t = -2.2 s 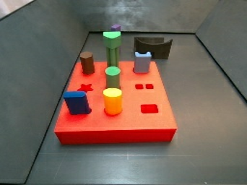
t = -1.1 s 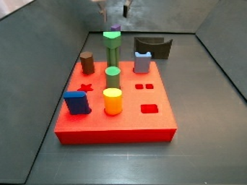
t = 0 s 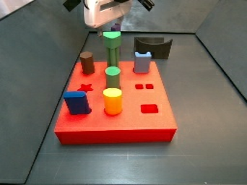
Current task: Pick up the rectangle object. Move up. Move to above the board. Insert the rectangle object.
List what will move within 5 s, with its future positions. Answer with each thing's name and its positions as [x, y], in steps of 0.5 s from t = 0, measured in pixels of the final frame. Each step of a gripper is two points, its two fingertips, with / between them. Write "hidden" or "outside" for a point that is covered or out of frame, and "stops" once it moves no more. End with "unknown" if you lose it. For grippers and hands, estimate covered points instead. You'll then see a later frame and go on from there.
purple rectangular block: [116, 40] [116, 40] [116, 39] [117, 39] [118, 38] [120, 27] [122, 10] hidden hidden hidden hidden
gripper: [117, 36]/[104, 44] [125, 32]/[113, 40] [121, 38]/[115, 42] [121, 37]/[116, 41] [123, 36]/[118, 40] [124, 25]/[118, 29] [127, 6]/[121, 9] outside outside outside outside

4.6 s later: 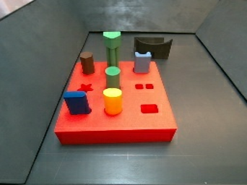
purple rectangular block: hidden hidden hidden hidden [139, 5] [156, 37] [152, 60] [149, 72] [151, 76] [155, 80] [154, 85]
gripper: outside outside outside outside outside [168, 36]/[145, 38] [167, 61]/[145, 64] [159, 74]/[138, 76] [161, 77]/[140, 80] [168, 82]/[147, 84] [165, 84]/[145, 86]

